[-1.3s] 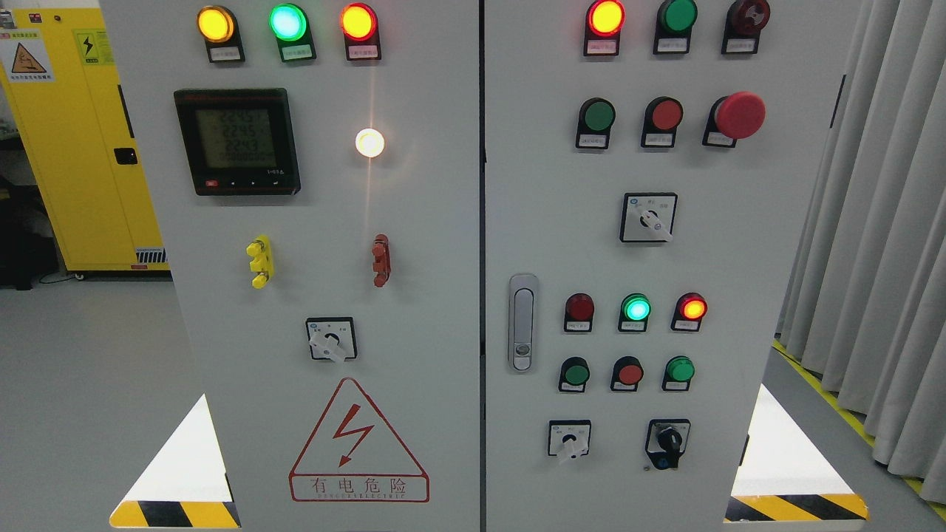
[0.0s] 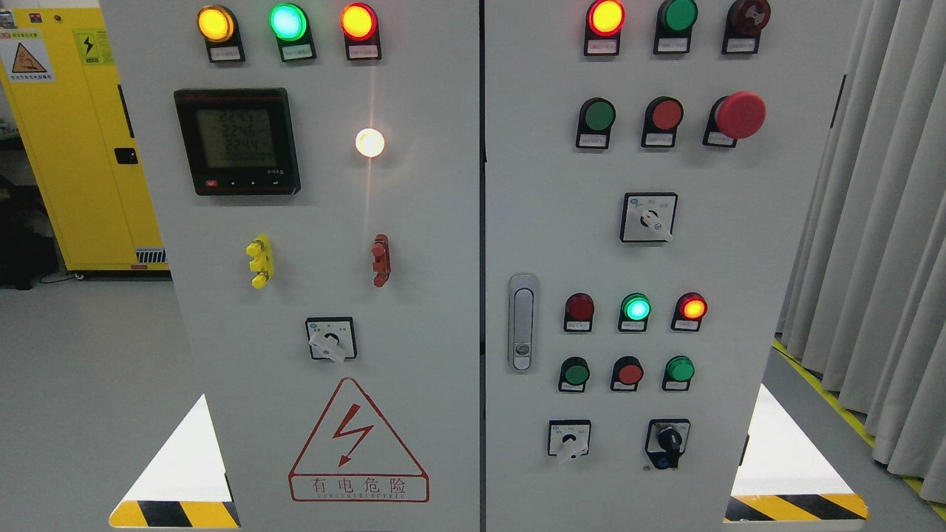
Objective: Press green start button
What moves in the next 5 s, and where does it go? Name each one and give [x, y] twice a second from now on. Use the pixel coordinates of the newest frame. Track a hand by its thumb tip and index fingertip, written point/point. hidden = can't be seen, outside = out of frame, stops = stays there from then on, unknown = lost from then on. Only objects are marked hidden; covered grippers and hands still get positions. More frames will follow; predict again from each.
robot hand: outside outside outside outside outside outside [601, 528]/[593, 439] [598, 505]/[587, 410] [594, 486]/[582, 393] [591, 475]/[581, 386] [589, 465]/[580, 380]

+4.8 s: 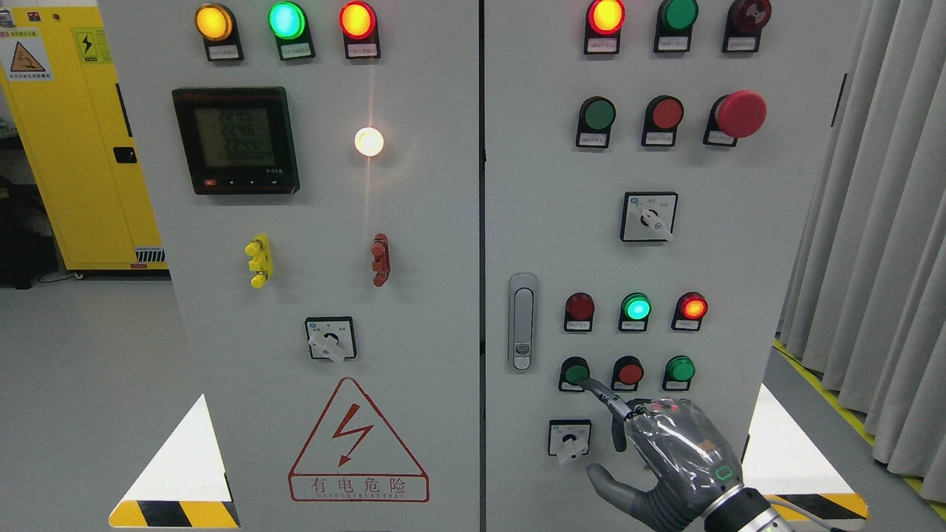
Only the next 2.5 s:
robot hand: [590, 468]/[581, 381] [588, 462]/[579, 378] [586, 460]/[578, 377] [589, 473]/[586, 387] [595, 517]/[601, 421] [602, 529]/[604, 447]

